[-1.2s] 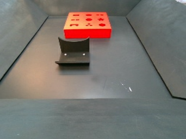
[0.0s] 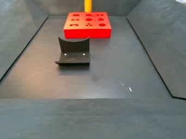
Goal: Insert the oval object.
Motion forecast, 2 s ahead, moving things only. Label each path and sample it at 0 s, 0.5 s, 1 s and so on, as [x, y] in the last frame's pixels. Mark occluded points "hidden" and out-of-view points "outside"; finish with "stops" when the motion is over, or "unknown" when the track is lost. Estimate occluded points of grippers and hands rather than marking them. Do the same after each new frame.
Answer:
yellow oval peg: [88, 2] [87, 2] [89, 4] [90, 6] [90, 9]

